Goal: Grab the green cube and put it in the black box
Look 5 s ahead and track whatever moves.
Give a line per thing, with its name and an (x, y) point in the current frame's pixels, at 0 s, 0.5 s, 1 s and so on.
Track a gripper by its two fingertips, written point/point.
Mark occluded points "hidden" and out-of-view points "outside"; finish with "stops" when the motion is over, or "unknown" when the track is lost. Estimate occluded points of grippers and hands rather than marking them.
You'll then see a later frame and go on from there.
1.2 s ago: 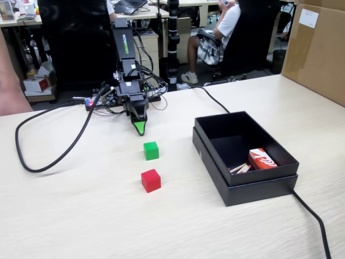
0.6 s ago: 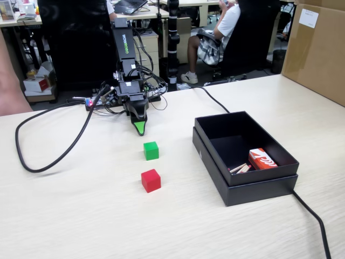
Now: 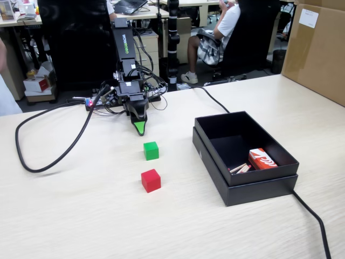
green cube: (151, 151) (151, 151) (151, 151) (151, 151) (151, 151) (150, 149) (150, 138) (202, 113) (219, 121) (218, 142) (219, 145)
black robot gripper: (142, 135)/(142, 121) (142, 134)/(143, 122) (143, 134)/(145, 122) (141, 129)/(145, 128) (145, 144)/(150, 152) (148, 147)/(151, 158) (147, 137)/(150, 148) (197, 117)/(209, 120) (215, 125)/(227, 126) (216, 145)/(225, 147) (213, 135)/(236, 133)

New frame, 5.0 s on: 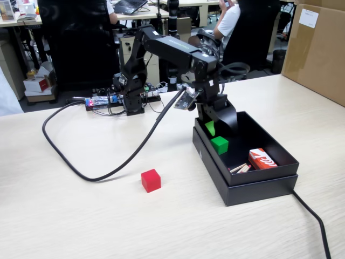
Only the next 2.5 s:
black robot gripper: (213, 135)/(236, 133) (184, 133)/(198, 130) (155, 130)/(160, 127) (137, 131)/(137, 124) (136, 136)/(138, 122) (136, 136)/(138, 122)

